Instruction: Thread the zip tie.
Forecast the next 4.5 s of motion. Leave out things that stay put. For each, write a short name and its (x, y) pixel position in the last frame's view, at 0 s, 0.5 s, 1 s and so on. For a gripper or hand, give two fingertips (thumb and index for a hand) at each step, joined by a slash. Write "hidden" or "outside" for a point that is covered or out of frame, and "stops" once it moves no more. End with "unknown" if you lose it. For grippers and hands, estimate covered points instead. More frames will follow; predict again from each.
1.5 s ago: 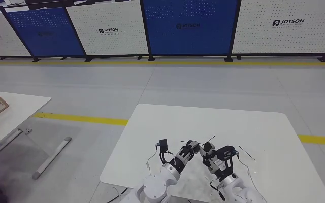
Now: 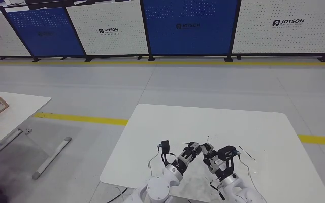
black zip tie: (199, 145) (199, 144) (199, 143) (193, 139) (190, 137) (188, 137) (188, 137) (185, 137) (180, 137) (177, 137)
robot's left gripper: (198, 142)/(198, 142) (199, 141)/(199, 141) (198, 139)/(198, 139) (194, 135)/(194, 135) (191, 133)/(191, 133) (191, 133)/(191, 133) (192, 134)/(192, 134) (187, 133)/(187, 133) (184, 135)/(184, 135) (176, 133)/(176, 133)
robot's right gripper: (201, 144)/(202, 144) (200, 145)/(200, 145) (199, 145)/(199, 145) (198, 147)/(198, 147) (197, 147)/(197, 147) (197, 148)/(197, 148) (196, 147)/(197, 147) (213, 145)/(231, 141) (221, 146)/(240, 143) (256, 141)/(267, 145)

